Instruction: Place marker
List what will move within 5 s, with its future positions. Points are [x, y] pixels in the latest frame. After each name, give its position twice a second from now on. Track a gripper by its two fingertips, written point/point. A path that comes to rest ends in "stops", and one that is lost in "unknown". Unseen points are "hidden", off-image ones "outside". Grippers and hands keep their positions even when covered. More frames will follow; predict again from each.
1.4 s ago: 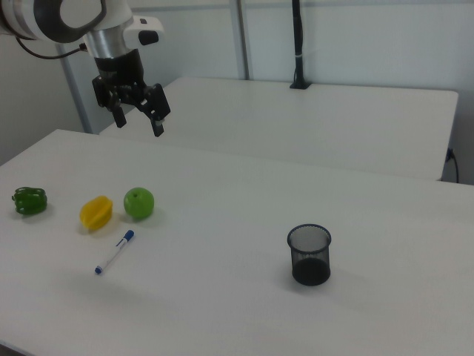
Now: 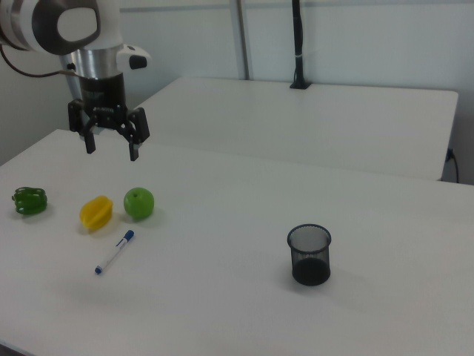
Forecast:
white marker with blue cap: [115, 252] [115, 252] [115, 252] [115, 252] [115, 252] [117, 250] [121, 245] [123, 205] [125, 158] [166, 140] [219, 130]
gripper: [135, 159]/[95, 153] [119, 192]/[82, 185] [119, 219]/[89, 212] [132, 242]/[110, 238] [126, 249]/[110, 247] [122, 251]/[116, 251] [124, 248]/[119, 248] [127, 205]/[122, 204] [126, 154]/[120, 152] [171, 136]/[165, 134] [229, 124]/[223, 123]

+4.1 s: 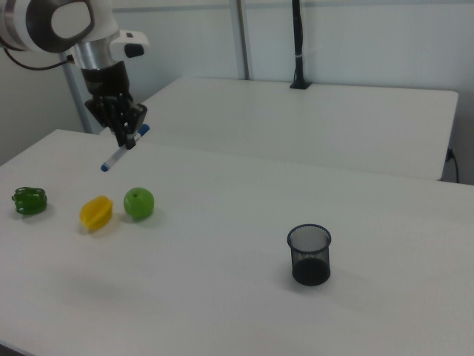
white marker with blue cap: [125, 148] [178, 138] [231, 128] [269, 152] [305, 178] [323, 199] [324, 212] [320, 215] [316, 235] [315, 248] [315, 248]
gripper: [132, 148]/[126, 146] [186, 131]/[180, 129] [238, 126]/[232, 125] [281, 148]/[275, 146] [318, 174]/[312, 172] [331, 201]/[326, 198] [327, 212]/[322, 210] [323, 216]/[318, 213] [324, 217]/[315, 212] [328, 216]/[309, 206] [309, 199]/[280, 182]

